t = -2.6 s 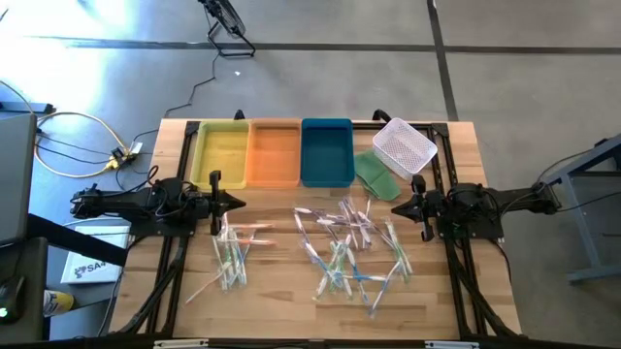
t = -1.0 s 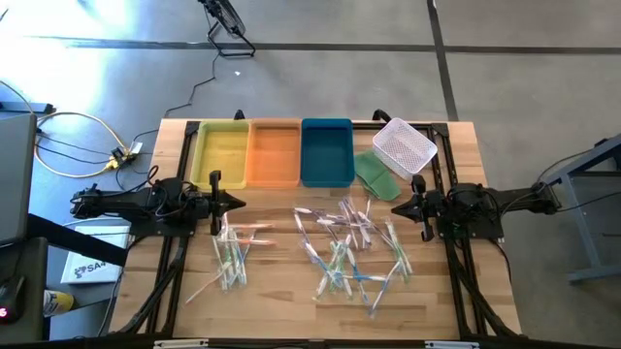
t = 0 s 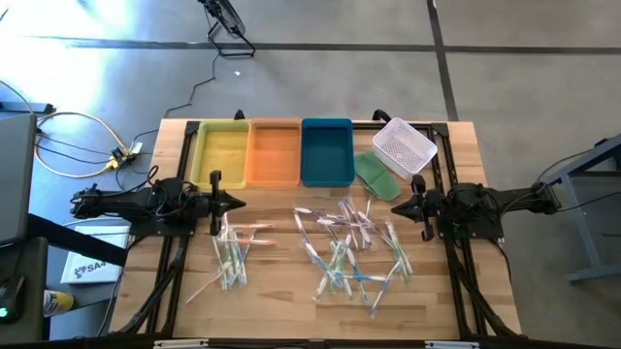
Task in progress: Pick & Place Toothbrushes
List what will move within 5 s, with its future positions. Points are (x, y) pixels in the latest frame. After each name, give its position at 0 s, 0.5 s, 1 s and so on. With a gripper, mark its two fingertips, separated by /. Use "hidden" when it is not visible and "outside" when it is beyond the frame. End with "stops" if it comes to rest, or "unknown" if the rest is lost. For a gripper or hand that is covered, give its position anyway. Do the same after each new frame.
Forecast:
robot's right gripper: (392, 210)/(392, 210) (392, 210)/(392, 209) (392, 209)/(392, 208) (392, 206)/(392, 206) (392, 208)/(392, 208) (394, 204)/(394, 203) (396, 197)/(396, 197) (388, 196)/(388, 196) (379, 194)/(379, 194) (375, 200)/(375, 200) (371, 202)/(371, 202)

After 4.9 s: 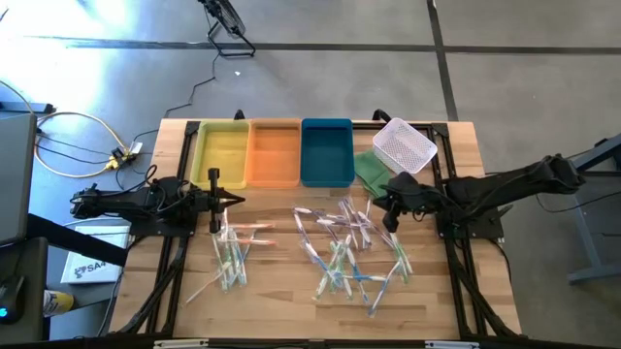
green wrapped toothbrush: (399, 254) (399, 254) (399, 254) (399, 254) (399, 254) (399, 254) (399, 254) (401, 252) (403, 250) (402, 239) (399, 214)
robot's right gripper: (372, 202)/(372, 202) (369, 205)/(369, 204) (370, 201)/(370, 201) (381, 213)/(381, 212) (394, 227)/(395, 226) (391, 235)/(399, 231) (388, 239)/(396, 235) (390, 237)/(396, 234) (396, 234)/(396, 234) (393, 228)/(393, 228) (392, 197)/(392, 197)

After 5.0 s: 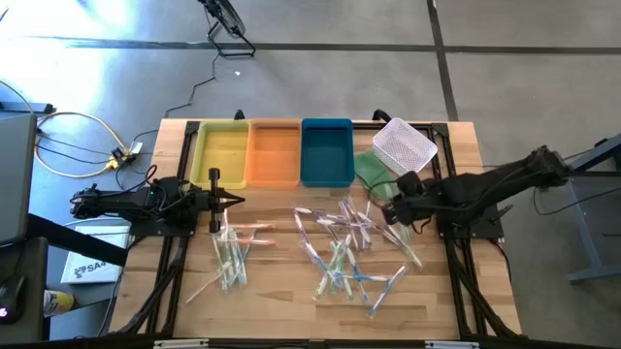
green wrapped toothbrush: (399, 214) (395, 177) hidden hidden hidden hidden (397, 148) stops
robot's right gripper: (392, 197)/(392, 197) (389, 158)/(389, 158) (401, 118)/(401, 118) (398, 123)/(398, 123) (395, 130)/(395, 130) (397, 138)/(403, 137) (383, 137)/(389, 134) (376, 148)/(376, 148) (375, 187)/(375, 187) (386, 218)/(386, 218) (400, 238)/(400, 238)

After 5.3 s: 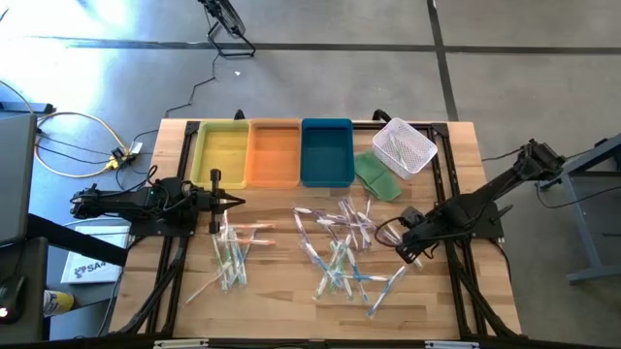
green wrapped toothbrush: (404, 243) (404, 243) (404, 243) (404, 243) (404, 243) (404, 243) (401, 244) (400, 244) (402, 237) (403, 212) (403, 178)
robot's right gripper: (409, 244)/(409, 244) (412, 247)/(412, 247) (410, 252)/(417, 245) (407, 253)/(414, 246) (409, 256)/(417, 249) (412, 258)/(419, 251) (413, 257)/(416, 254) (423, 256)/(424, 256) (412, 248)/(413, 247) (396, 212)/(397, 211) (398, 177)/(399, 177)

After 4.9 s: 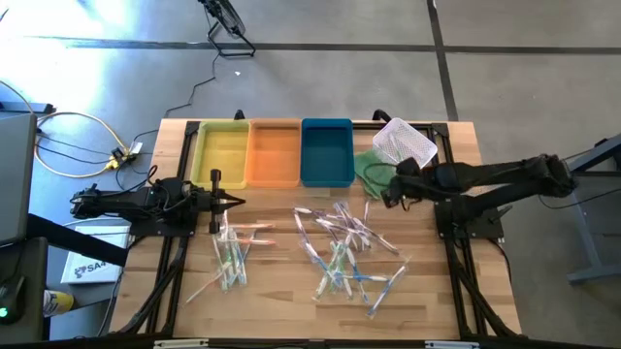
green wrapped toothbrush: (404, 181) (403, 163) (401, 144) (401, 134) (401, 139) stops
robot's right gripper: (397, 183)/(398, 183) (405, 158)/(405, 157) (410, 154)/(410, 154) (413, 154)/(414, 154) (411, 156)/(415, 155) (406, 158)/(409, 157) (390, 171)/(390, 171) (376, 182)/(376, 181) (371, 179)/(371, 179) (349, 180)/(349, 180) (324, 179)/(324, 179)

